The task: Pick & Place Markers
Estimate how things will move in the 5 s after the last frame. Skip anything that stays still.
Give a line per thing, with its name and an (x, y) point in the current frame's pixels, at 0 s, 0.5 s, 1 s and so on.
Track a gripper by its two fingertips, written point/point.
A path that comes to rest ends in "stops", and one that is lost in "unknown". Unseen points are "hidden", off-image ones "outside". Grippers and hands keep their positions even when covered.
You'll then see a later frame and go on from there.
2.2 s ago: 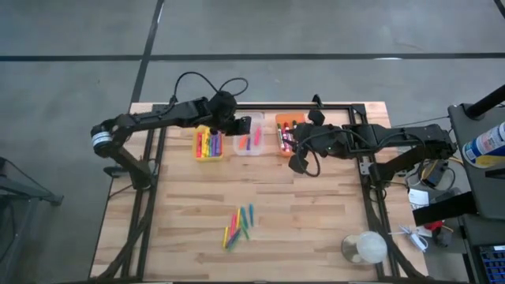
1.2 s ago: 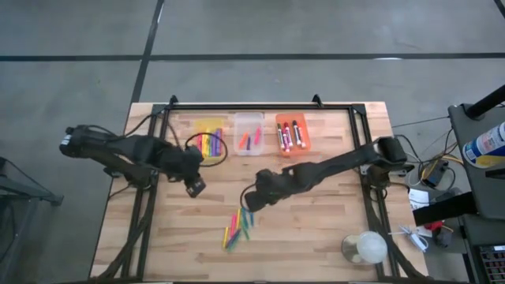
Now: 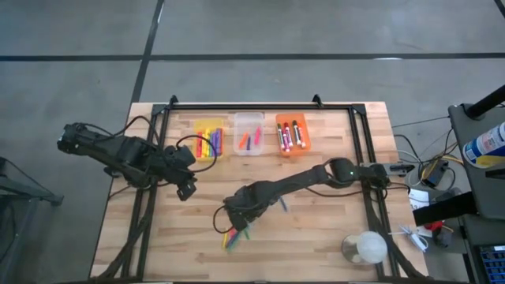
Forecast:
blue marker: (282, 202) (284, 201) (284, 201) (284, 201) (285, 200) hidden hidden hidden (257, 132) stops
robot's right gripper: (250, 217)/(252, 215) (279, 205)/(284, 200) (285, 202)/(291, 198) (282, 202)/(287, 200) (284, 201)/(285, 201) (260, 176)/(261, 175) (252, 129)/(253, 129) (249, 131)/(250, 131) (242, 130)/(248, 129) (247, 157)/(252, 154) (239, 201)/(244, 198)

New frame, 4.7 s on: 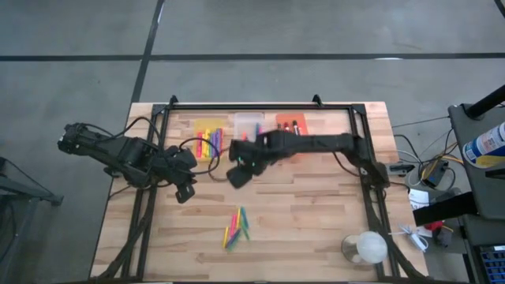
blue marker: (245, 218) (245, 218) (245, 218) (247, 216) (250, 214) hidden (252, 136) hidden hidden (255, 140) (255, 140)
robot's right gripper: (242, 176)/(247, 173) (242, 214)/(246, 211) (243, 220)/(249, 216) (244, 219)/(248, 215) (247, 214)/(248, 213) (248, 171)/(249, 170) (248, 137)/(249, 137) (248, 136)/(253, 134) (238, 153)/(245, 149) (237, 201)/(242, 197) (243, 228)/(249, 224)

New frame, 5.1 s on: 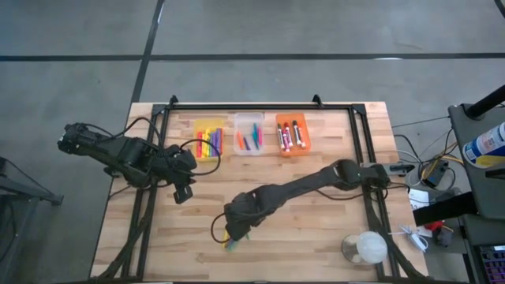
green marker: (245, 231) (245, 231) (245, 231) (249, 228) (251, 219) (254, 196) (254, 197) (254, 197) (255, 197) (256, 196) hidden
robot's right gripper: (243, 228)/(249, 224) (243, 228)/(248, 224) (242, 228)/(247, 225) (244, 228)/(249, 225) (248, 217)/(249, 216) (244, 176)/(244, 176) (245, 184)/(247, 183) (253, 199)/(261, 196) (252, 198)/(258, 196) (256, 198)/(258, 197) (248, 183)/(249, 182)

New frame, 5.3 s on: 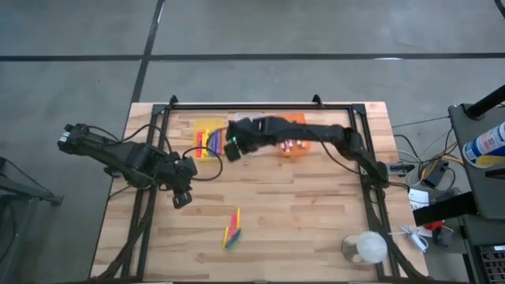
pink marker: (232, 226) (232, 226) (232, 226) (232, 226) (232, 226) (232, 226) (232, 226) (231, 221) (233, 199) (237, 169) (242, 138)
orange marker: (235, 223) (235, 223) (235, 223) (235, 223) (235, 223) (235, 223) (235, 223) (233, 219) (235, 198) (239, 167) (244, 136)
robot's left gripper: (192, 185)/(193, 190) (191, 186)/(193, 190) (194, 183)/(196, 188) (209, 191)/(211, 195) (225, 209)/(229, 211) (236, 219)/(240, 221) (233, 222)/(237, 223) (232, 220)/(236, 222) (235, 206)/(237, 207) (240, 173)/(242, 174) (246, 131)/(248, 130)
robot's right gripper: (242, 148)/(243, 148) (251, 137)/(253, 136) (245, 139)/(251, 137) (248, 163)/(252, 160) (276, 157)/(281, 153) (301, 159)/(304, 154) (304, 161)/(307, 157) (303, 160)/(306, 156) stops

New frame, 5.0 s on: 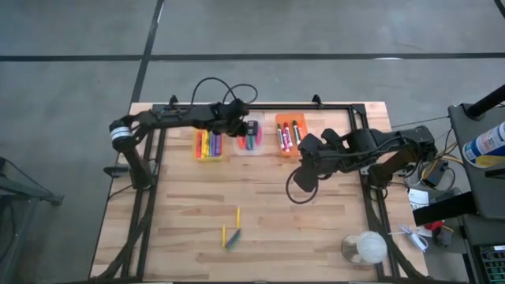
yellow marker: (238, 218) (238, 218) (238, 218) (238, 218) (238, 218) (239, 218) (240, 213) (242, 205) hidden (241, 137) (241, 138)
robot's left gripper: (246, 131)/(248, 130) (246, 134)/(251, 134) (252, 182)/(258, 183) (241, 210)/(247, 211) (235, 212)/(242, 212) (237, 214)/(243, 214) (239, 208)/(242, 208) (253, 185)/(254, 185) (255, 136)/(256, 136) (243, 128)/(247, 129) (251, 151)/(256, 151)

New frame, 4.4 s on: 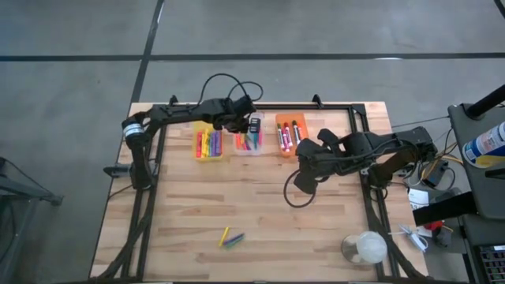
yellow marker: (223, 237) (223, 237) (223, 237) (223, 237) (223, 237) (222, 236) (219, 234) hidden hidden (249, 129) (258, 135)
robot's left gripper: (244, 127)/(247, 128) (248, 141)/(254, 142) (250, 197)/(255, 199) (225, 231)/(231, 232) (224, 232)/(230, 234) (222, 231)/(228, 232) (227, 224)/(228, 224) (236, 198)/(237, 199) (242, 144)/(243, 144) (249, 123)/(250, 123) (255, 121)/(259, 121)
robot's right gripper: (300, 161)/(301, 158) (300, 161)/(301, 158) (302, 161)/(304, 158) (304, 160)/(305, 157) (303, 161)/(305, 158) (303, 161)/(304, 158) (301, 161)/(303, 158) (294, 162)/(296, 159) (292, 162)/(294, 159) (290, 151)/(292, 148) (291, 141)/(292, 138)

